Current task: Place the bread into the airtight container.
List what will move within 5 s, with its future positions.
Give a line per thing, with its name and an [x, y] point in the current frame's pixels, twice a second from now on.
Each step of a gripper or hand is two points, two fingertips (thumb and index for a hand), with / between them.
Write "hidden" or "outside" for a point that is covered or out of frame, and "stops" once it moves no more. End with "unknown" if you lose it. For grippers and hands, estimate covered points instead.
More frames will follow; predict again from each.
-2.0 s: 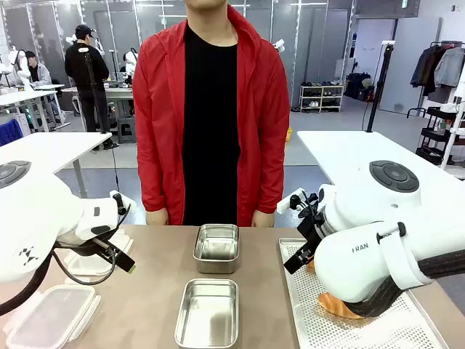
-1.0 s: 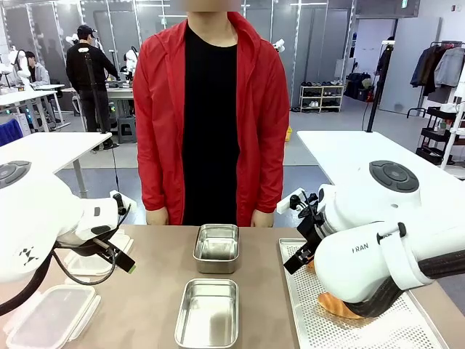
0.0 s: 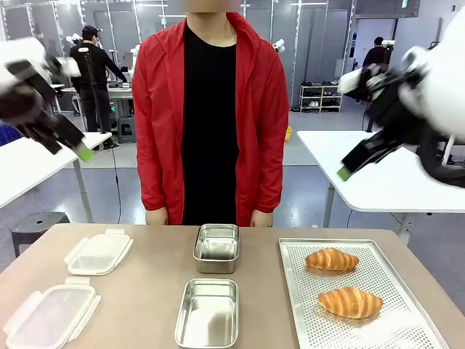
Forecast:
robot's left gripper: [92, 162]/[66, 155] outside outside outside stops
robot's right gripper: [373, 161]/[343, 176] outside/[459, 140] outside outside [419, 156]/[421, 188] [375, 204]/[375, 231] [363, 239]/[364, 266] [353, 261]/[366, 289] [347, 282]/[358, 310] stops

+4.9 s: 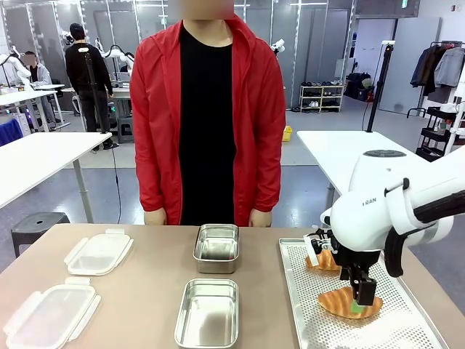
large croissant: [350, 302] [350, 302] [348, 300] [349, 297] [353, 289] [304, 285] [254, 285] [212, 290] [207, 288] [201, 286] [206, 297]
robot's right gripper: [346, 281]/[356, 309] [343, 284]/[354, 313] [345, 290]/[353, 310] [349, 292]/[354, 304] [354, 287]/[358, 296] [319, 277]/[320, 287] [253, 282]/[250, 292] [215, 287]/[211, 298] [215, 287]/[210, 298] [208, 286]/[197, 292] [210, 294]/[197, 297]

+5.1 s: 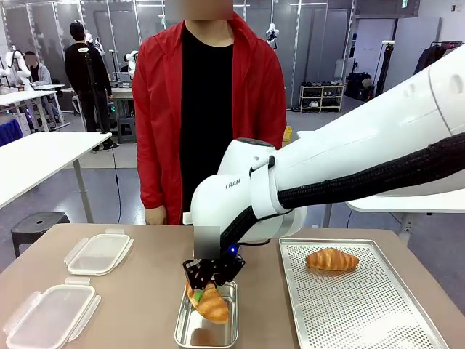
large croissant: [207, 300] [211, 311] [213, 316] stops
large clear plastic lid: [52, 316] [52, 316] [52, 316] [52, 316] [52, 316] [52, 316] [52, 316] [52, 316] [52, 316] [47, 321] [99, 318]
hand on the left: [165, 226]/[161, 234] [164, 226]/[160, 234] [165, 226]/[161, 234] [166, 226]/[162, 234] [166, 226]/[162, 234] [170, 224]/[166, 232] [176, 220]/[172, 227] [168, 224]/[165, 229] [114, 296]/[98, 296] [95, 312]/[66, 318] [124, 311]/[96, 319]
hand on the right: [249, 227]/[254, 235] [249, 227]/[254, 235] [249, 227]/[254, 235] [250, 227]/[254, 235] [252, 227]/[256, 235] [257, 227]/[261, 235] [260, 223]/[264, 230] [257, 219]/[258, 225] [252, 247]/[247, 260] [248, 277]/[240, 296] [242, 290]/[242, 309]
robot's right gripper: [211, 296]/[198, 299] [224, 303]/[191, 310] [223, 303]/[188, 310] [224, 303]/[188, 309] [224, 303]/[188, 309] [224, 302]/[188, 308] [254, 249]/[219, 257] [331, 198]/[304, 207] [333, 217]/[314, 221] [383, 185]/[365, 186] outside

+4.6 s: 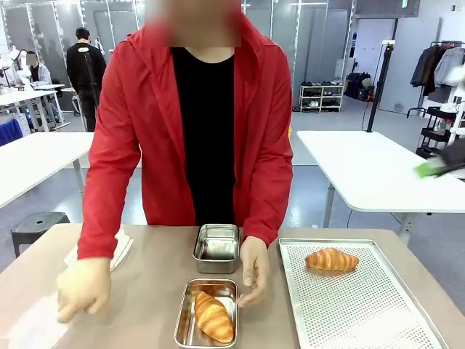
large clear plastic lid: [45, 322] [112, 317] [179, 312] [208, 311] stops
hand on the left: [93, 313]/[62, 320] [131, 310]/[104, 319] [170, 308]/[147, 319] [184, 310]/[175, 318] [191, 347]/[178, 348] [200, 348]/[187, 348] [156, 276]/[159, 297] [178, 223]/[173, 230] [193, 217]/[190, 223] [193, 214]/[188, 218] [179, 216]/[175, 221]
hand on the right: [248, 284]/[238, 303] [241, 292]/[243, 310] [234, 301]/[249, 317] [233, 304]/[243, 317] [207, 270]/[211, 298] [213, 275]/[210, 297] [271, 226]/[278, 240] [290, 216]/[295, 219] [291, 222]/[295, 228] [282, 222]/[285, 228] [265, 222]/[270, 229]
robot's right gripper: [427, 176]/[411, 175] outside outside outside outside outside outside outside outside [407, 188]/[422, 214] [372, 199]/[387, 226]

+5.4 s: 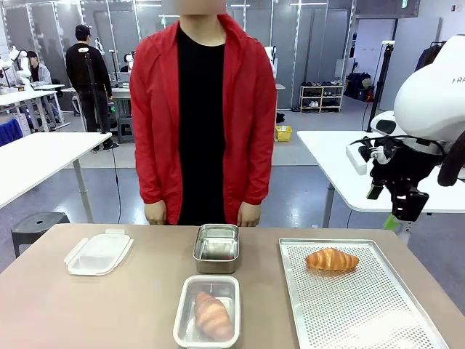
small croissant: [332, 260] [332, 260] [332, 260] [332, 260] [332, 260] [332, 260] [333, 261] [331, 257] [326, 242] [299, 229] [245, 223]
hand on the left: [163, 220]/[159, 226] [144, 225]/[139, 232] [165, 224]/[161, 231] [171, 224]/[166, 232] [175, 225]/[170, 232] [172, 225]/[168, 232] stops
hand on the right: [239, 223]/[243, 230] [229, 222]/[233, 229] [242, 225]/[246, 233] [250, 225]/[254, 233] [256, 226]/[260, 234] [254, 226]/[259, 234] stops
robot's right gripper: [372, 199]/[387, 226] [367, 204]/[381, 230] [345, 216]/[357, 236] [337, 225]/[348, 244] [334, 238]/[345, 255] [332, 242]/[343, 259] [331, 252]/[342, 269] [332, 259]/[338, 269] [334, 253]/[337, 258] [304, 222]/[306, 227] [249, 221]/[248, 226]

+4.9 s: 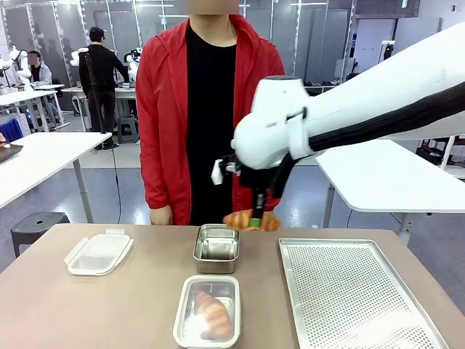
small croissant: [251, 221] [224, 228] [222, 227] [223, 226] [222, 229] [218, 241] [217, 248] stops
dark brown tray: [3, 153] [12, 157] stops
hand on the left: [171, 225]/[166, 233] [171, 225]/[166, 233] [171, 225]/[166, 233] [171, 225]/[167, 232] [171, 224]/[167, 232] [170, 224]/[166, 231] [170, 223]/[165, 230] [168, 223]/[164, 230] [168, 223]/[164, 230] [170, 224]/[165, 231] [172, 218]/[167, 223]
robot's right gripper: [259, 219]/[259, 224] [227, 226]/[225, 231] [225, 226]/[224, 231] [232, 228]/[229, 232] [228, 224]/[221, 226] [225, 238]/[208, 242] [228, 239]/[203, 245] [230, 239]/[203, 245] [229, 239]/[203, 245] [229, 239]/[203, 245] [251, 197]/[223, 207]

